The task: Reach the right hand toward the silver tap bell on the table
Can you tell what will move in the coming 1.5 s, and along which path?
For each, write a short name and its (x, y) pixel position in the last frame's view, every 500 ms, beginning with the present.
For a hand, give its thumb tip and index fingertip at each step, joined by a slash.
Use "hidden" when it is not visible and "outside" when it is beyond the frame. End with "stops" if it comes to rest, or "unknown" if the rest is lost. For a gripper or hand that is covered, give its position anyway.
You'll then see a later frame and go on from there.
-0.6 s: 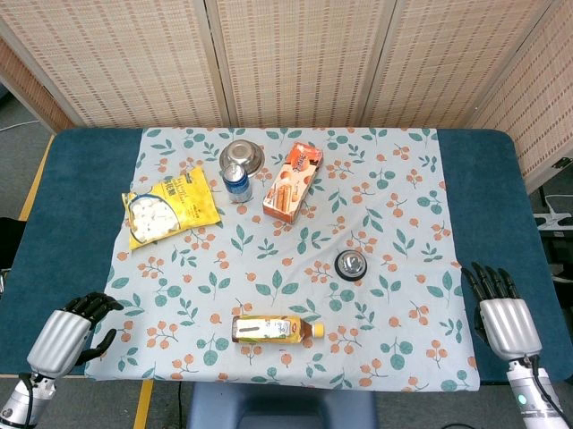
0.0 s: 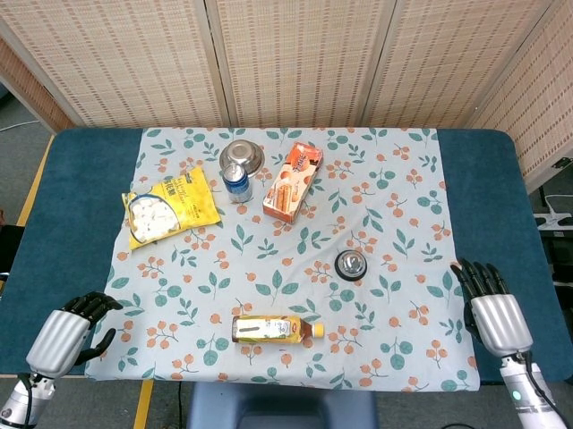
right robot hand: (467, 306)/(451, 265) (394, 291)/(377, 256) (360, 279)/(340, 247) (343, 270)/(323, 243)

